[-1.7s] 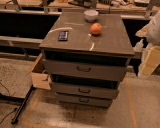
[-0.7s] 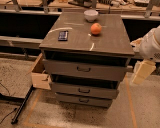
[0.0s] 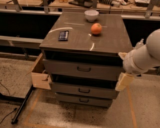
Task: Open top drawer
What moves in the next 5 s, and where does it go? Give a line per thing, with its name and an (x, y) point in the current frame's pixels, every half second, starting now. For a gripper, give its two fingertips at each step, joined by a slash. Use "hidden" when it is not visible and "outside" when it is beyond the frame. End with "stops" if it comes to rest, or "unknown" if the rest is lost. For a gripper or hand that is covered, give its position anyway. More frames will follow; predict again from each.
gray top drawer: (84, 66) (84, 66) (84, 66) (84, 66) (84, 66) (84, 66) (84, 66) (84, 66) (84, 66) (84, 69) (84, 70)
robot gripper with yellow fingers: (119, 54)/(118, 90) (115, 55)/(114, 88) (114, 57)/(112, 89) (112, 60)/(110, 91) (109, 62)/(108, 91) (107, 62)/(106, 90) (105, 62)/(105, 89) (104, 62)/(104, 86) (103, 64)/(103, 82) (103, 69)/(104, 79) (103, 72)/(104, 79)

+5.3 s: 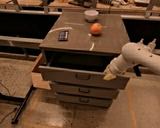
gray top drawer: (84, 70) (84, 71) (84, 71) (84, 71) (84, 71) (84, 71) (84, 71) (84, 72) (83, 74) (83, 78) (82, 83)
robot gripper with yellow fingers: (104, 72)/(104, 79) (106, 69)/(107, 79) (110, 59)/(110, 83) (109, 64)/(109, 77) (108, 67)/(108, 72) (105, 69)/(105, 71) (102, 71)/(102, 72) (102, 72)/(102, 74) (102, 77)/(103, 79) (107, 86)/(108, 88) (110, 96)/(111, 98)

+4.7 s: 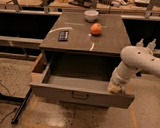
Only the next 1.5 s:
gray top drawer: (82, 80) (82, 85) (81, 90) (81, 91)
robot gripper with yellow fingers: (108, 89)/(109, 91) (111, 99)/(112, 102) (112, 108)/(114, 111) (116, 101)/(117, 103)

